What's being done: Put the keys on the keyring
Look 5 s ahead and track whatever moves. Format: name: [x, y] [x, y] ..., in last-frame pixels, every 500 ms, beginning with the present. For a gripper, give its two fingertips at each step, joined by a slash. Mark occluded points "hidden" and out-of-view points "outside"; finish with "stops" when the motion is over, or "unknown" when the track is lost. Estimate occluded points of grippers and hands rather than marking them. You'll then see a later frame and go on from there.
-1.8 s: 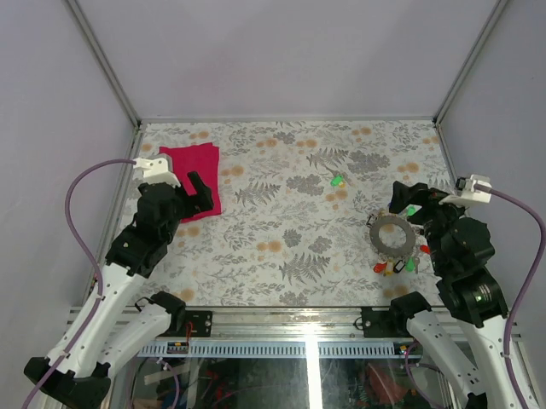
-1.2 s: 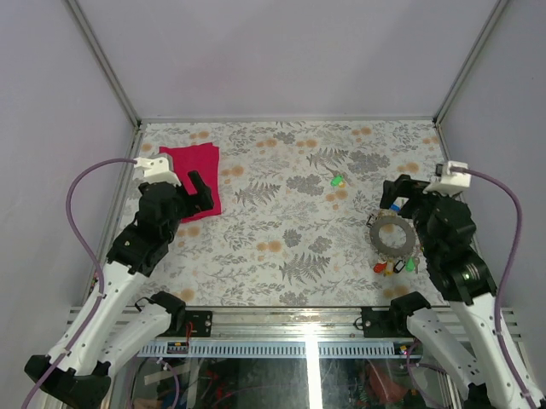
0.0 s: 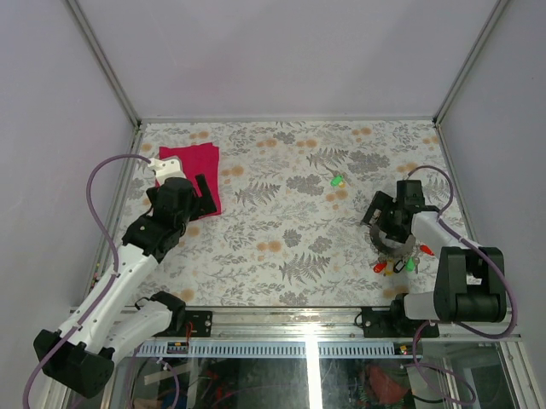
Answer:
metal keyring with tagged keys: [393, 238] [382, 240] [359, 244] [325, 246] [310, 244] stops
robot's left gripper: [179, 206]/[210, 197] [178, 207]/[209, 198] [178, 207]/[210, 199] [179, 207]/[210, 199] [180, 207]/[211, 199] [182, 207]/[213, 200] [182, 207]/[213, 200] [182, 207]/[213, 200] [182, 207]/[213, 200] [183, 207]/[214, 201] [200, 195]/[230, 195]
robot's right gripper: [363, 223]/[386, 236] [354, 221]/[375, 233] [324, 234]/[345, 243] [284, 238]/[303, 242] [284, 233]/[305, 229] [288, 219]/[302, 211] [283, 246]/[294, 241] [285, 257]/[292, 254] [289, 259]/[295, 256] [295, 256]/[295, 256] [303, 238]/[303, 238]

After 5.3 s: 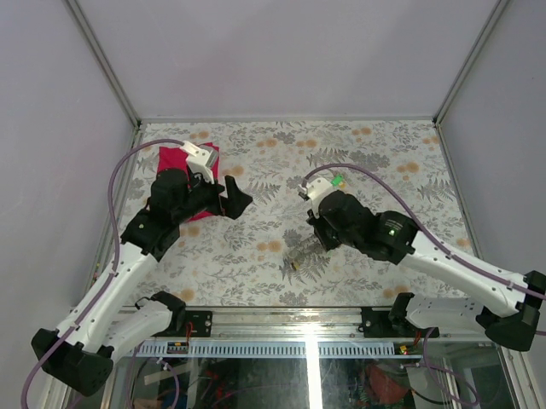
metal keyring with tagged keys: [309, 246] [312, 248] [305, 249] [301, 251] [305, 258] [294, 262] [289, 266] [295, 265] stops
robot's left gripper: [228, 189]/[252, 198] [266, 196]/[282, 214] [282, 202]/[293, 220] [288, 212]/[296, 230] [294, 216]/[300, 229] [289, 221]/[292, 239] [292, 229]/[292, 242] [291, 230]/[291, 245] [292, 232]/[292, 245] [291, 230]/[291, 244] [295, 235]/[294, 244]
robot's right gripper: [316, 232]/[316, 232] [316, 232]/[316, 232] [308, 233]/[308, 233] [305, 230]/[305, 230] [303, 230]/[303, 230] [297, 238]/[297, 238] [293, 246]/[293, 246] stops

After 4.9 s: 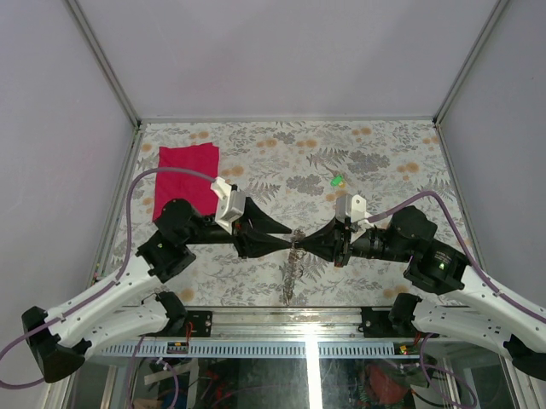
robot's right gripper: [295, 243]/[295, 243] [294, 242]/[294, 242] [293, 241]/[293, 241] [298, 245]/[299, 240] [294, 255]/[295, 240] [301, 256]/[302, 247] [306, 248]/[308, 236] [298, 245]/[300, 231] [296, 239]/[297, 230] [291, 245]/[293, 229] [290, 257]/[292, 232]

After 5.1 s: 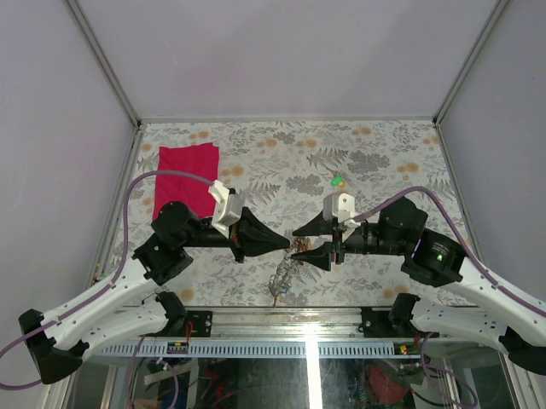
robot's right gripper: [291, 255]/[292, 234] [298, 249]/[301, 234] [296, 245]/[299, 232] [307, 242]/[309, 233] [298, 252]/[300, 240] [298, 253]/[299, 244] [301, 255]/[302, 242] [298, 252]/[300, 241] [296, 249]/[298, 238] [294, 244]/[294, 244] [298, 244]/[298, 244]

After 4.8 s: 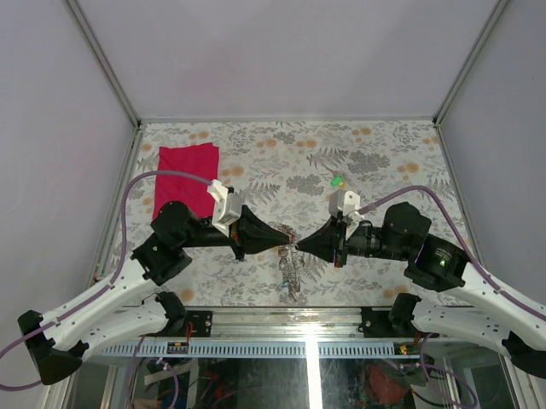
metal keyring with tagged keys: [290, 262] [295, 263] [294, 251] [291, 239] [289, 238] [291, 238] [290, 235] [292, 238] [295, 248] [304, 245] [293, 247]
robot's left gripper: [291, 240]/[291, 240] [289, 227]/[290, 238] [286, 209]/[291, 229] [283, 193]/[294, 210] [290, 200]/[298, 214] [294, 203]/[299, 212] [293, 205]/[296, 209] [283, 208]/[285, 210] [290, 217]/[292, 226] [297, 225]/[297, 227] [297, 228]/[297, 228]
robot's right gripper: [296, 245]/[296, 245] [299, 243]/[299, 243] [296, 228]/[296, 228] [297, 217]/[297, 217] [296, 217]/[296, 217] [296, 215]/[296, 215] [297, 215]/[297, 215] [299, 213]/[299, 213] [300, 221]/[300, 221] stops

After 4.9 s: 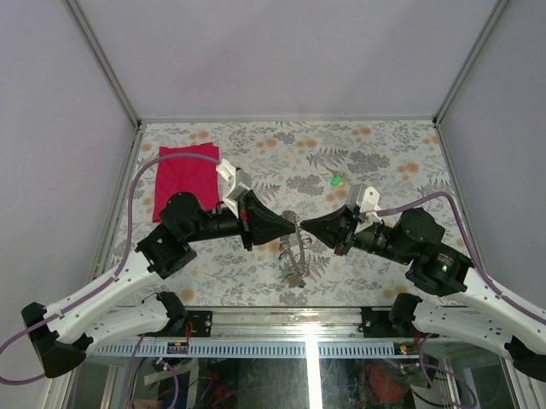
metal keyring with tagged keys: [293, 248] [293, 244] [296, 244] [295, 247] [297, 245] [297, 243] [293, 235] [298, 235] [295, 238] [290, 237] [288, 237]
robot's left gripper: [297, 228]/[297, 228] [291, 229]/[292, 232] [289, 226]/[290, 232] [288, 218]/[289, 223] [279, 209]/[284, 225] [275, 211]/[281, 236] [274, 219]/[280, 248] [286, 222]/[290, 239] [291, 223]/[294, 235] [291, 223]/[293, 230] [292, 225]/[293, 228]
robot's right gripper: [300, 223]/[300, 223] [299, 219]/[299, 219] [300, 219]/[300, 219] [301, 223]/[301, 223] [299, 220]/[299, 220] [298, 218]/[298, 218] [299, 209]/[299, 209] [297, 209]/[297, 209] [294, 212]/[294, 212] stops

